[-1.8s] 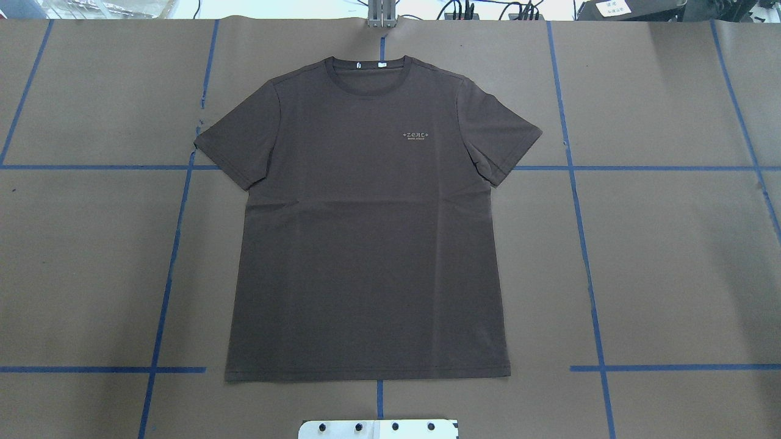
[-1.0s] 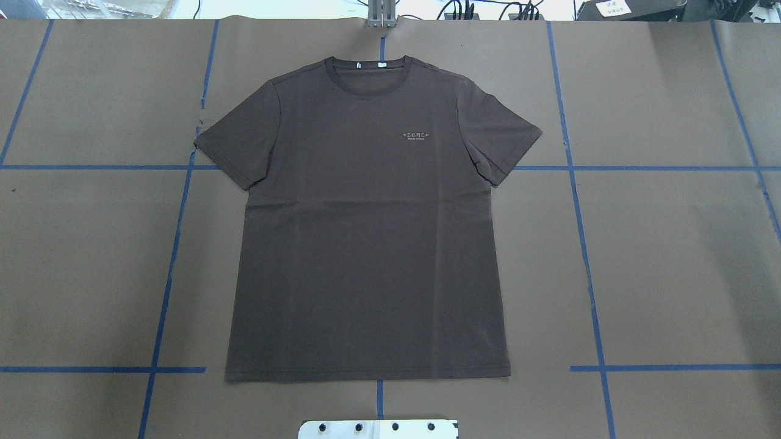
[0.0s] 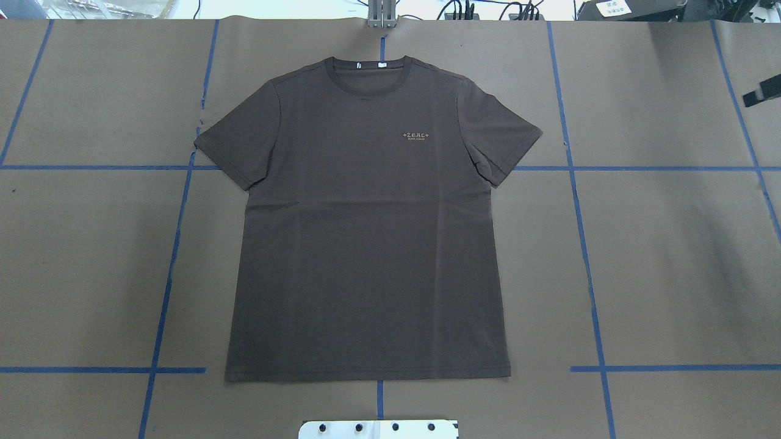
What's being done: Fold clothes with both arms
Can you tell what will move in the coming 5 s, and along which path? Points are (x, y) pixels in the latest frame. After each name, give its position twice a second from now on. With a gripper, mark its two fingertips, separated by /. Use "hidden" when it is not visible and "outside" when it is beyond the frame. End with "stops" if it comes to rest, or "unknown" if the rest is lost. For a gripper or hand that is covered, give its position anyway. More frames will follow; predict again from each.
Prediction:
robot's right gripper: (744, 102)/outside (580, 90)/(617, 96) (522, 108)/(553, 113) (519, 121)/(547, 125) (523, 127)/(547, 130) (524, 130)/(547, 132) (522, 130)/(544, 132) (525, 129)/(537, 130) (509, 116)/(509, 116) (465, 120)/(466, 120) (446, 120)/(447, 121)

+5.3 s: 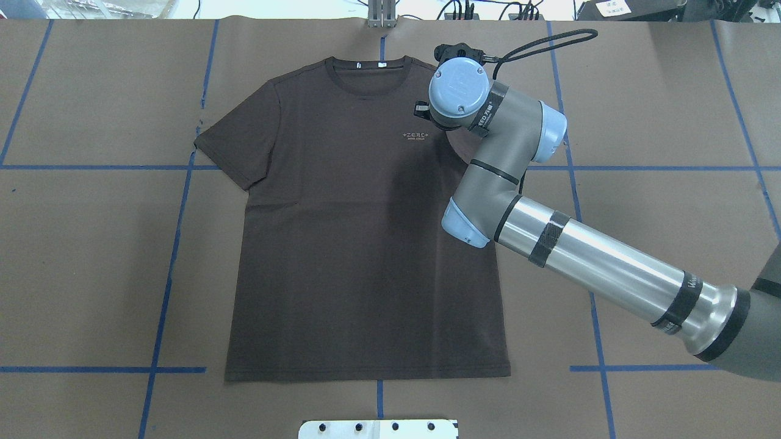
robot's left gripper: outside outside outside outside (43, 85)/(77, 100) (144, 109)/(168, 108) (182, 121)/(203, 119) (190, 126)/(210, 125) (197, 133)/(217, 132) stops
robot's right gripper: (444, 120)/(445, 120) (441, 118)/(442, 118) (437, 110)/(442, 111) (459, 80)/(497, 81) (556, 65)/(600, 61) (660, 61)/(701, 53) (678, 63)/(719, 54) stops

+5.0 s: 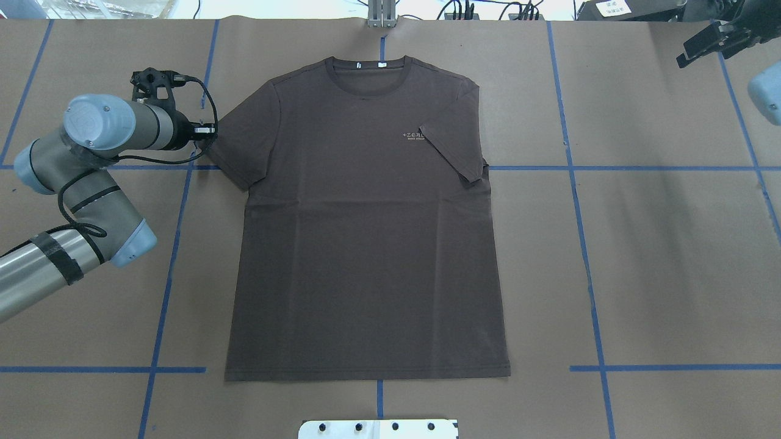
robot's left gripper: (199, 134)/(215, 134) (206, 134)/(207, 134) (223, 127)/(224, 127) (283, 131)/(284, 130) (296, 131)/(297, 131) (295, 129)/(308, 130) (270, 135)/(314, 139) (267, 203)/(311, 207) (240, 298)/(284, 298) (241, 365)/(265, 362) (225, 371)/(250, 368)
robot's right gripper: (680, 63)/(721, 54) (680, 63)/(721, 54) (680, 63)/(722, 55) (679, 63)/(720, 55) (678, 64)/(719, 55) (673, 62)/(715, 55) (627, 96)/(672, 99) (566, 204)/(615, 216) (528, 309)/(575, 324) (519, 335)/(565, 350) (518, 336)/(565, 351)

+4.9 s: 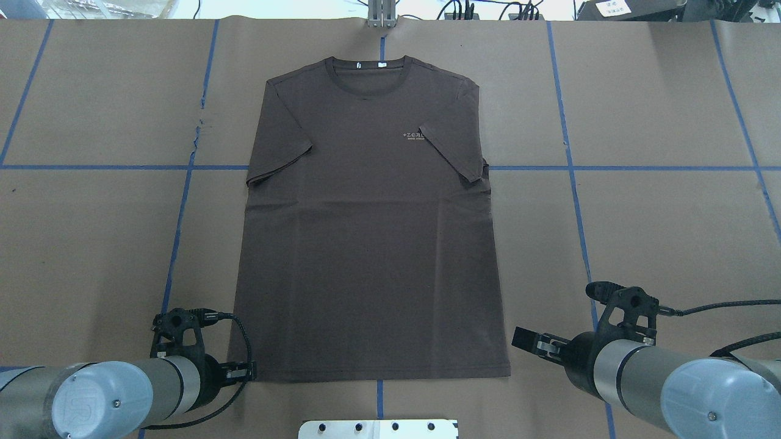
robot's left gripper: (227, 370)/(252, 368) (223, 371)/(248, 369) (229, 371)/(242, 370) (236, 370)/(237, 370) (240, 366)/(241, 366) (241, 355)/(242, 355) stops
robot's right gripper: (518, 336)/(565, 351) (518, 336)/(565, 351) (518, 337)/(566, 352) (517, 340)/(563, 356) (519, 355)/(548, 366) (506, 364)/(533, 373) (496, 365)/(522, 373) (498, 366)/(520, 373) (502, 369)/(517, 373) (501, 371)/(511, 374) (500, 372)/(501, 373)

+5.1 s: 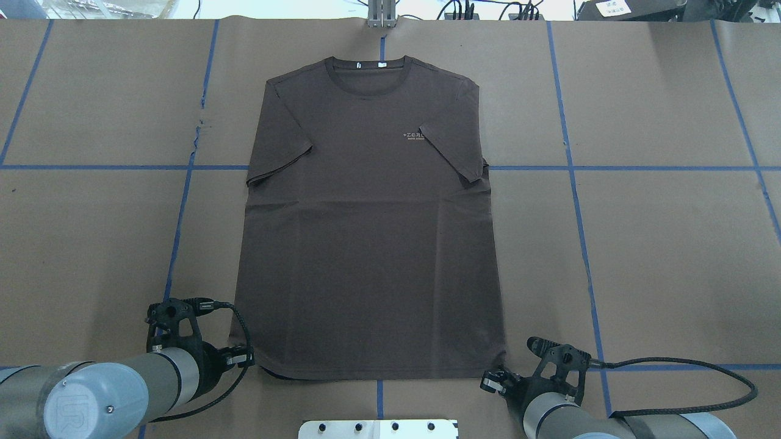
dark brown T-shirt: (369, 226) (371, 247) (370, 290) (372, 252) (368, 220) (367, 212) stops
robot's left gripper: (241, 351)/(241, 351) (214, 382)/(215, 382) (186, 405)/(187, 405) (230, 285)/(231, 285) (218, 176)/(219, 177) (235, 151)/(236, 151) (249, 148)/(250, 148) (251, 148)/(251, 149) (251, 149)/(252, 149) (235, 143)/(262, 151) (191, 185)/(232, 195)
robot's right gripper: (500, 370)/(501, 371) (522, 385)/(524, 385) (554, 380)/(555, 380) (539, 283)/(541, 284) (519, 217)/(520, 217) (497, 177)/(498, 177) (482, 153)/(483, 153) (486, 145)/(487, 146) (490, 147)/(491, 148) (480, 135)/(504, 142) (481, 125)/(525, 137)

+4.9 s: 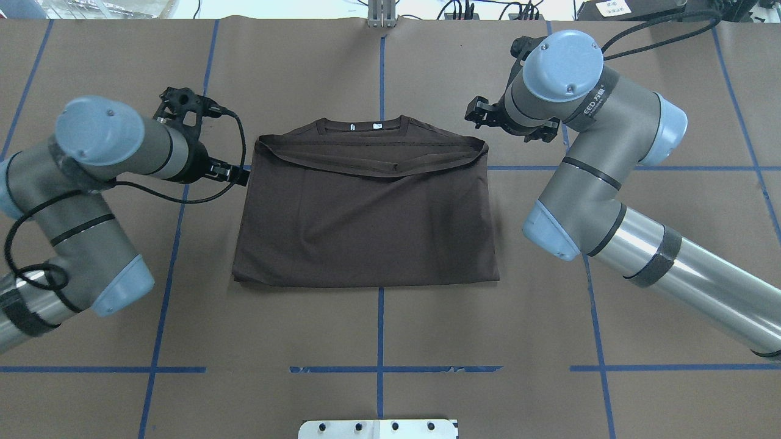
dark brown T-shirt: (366, 207) (366, 207) (366, 207) (366, 207) (361, 206) (347, 198) (333, 177) (320, 157) (314, 151) stops
robot's left gripper: (202, 166)/(244, 179) (200, 236)/(228, 238) (233, 269)/(253, 267) (240, 278)/(257, 276) (242, 276)/(242, 275) (202, 208)/(203, 208) (214, 108)/(214, 108) (221, 69)/(222, 69) (199, 70)/(204, 72) (180, 65)/(218, 77) (180, 63)/(220, 76)
robot's right gripper: (479, 125)/(523, 137) (482, 124)/(526, 136) (484, 125)/(528, 137) (484, 125)/(529, 137) (484, 125)/(529, 137) (484, 124)/(528, 136) (483, 123)/(527, 135) (477, 124)/(522, 136) (463, 136)/(507, 149) (425, 122)/(463, 138) (395, 149)/(423, 159)

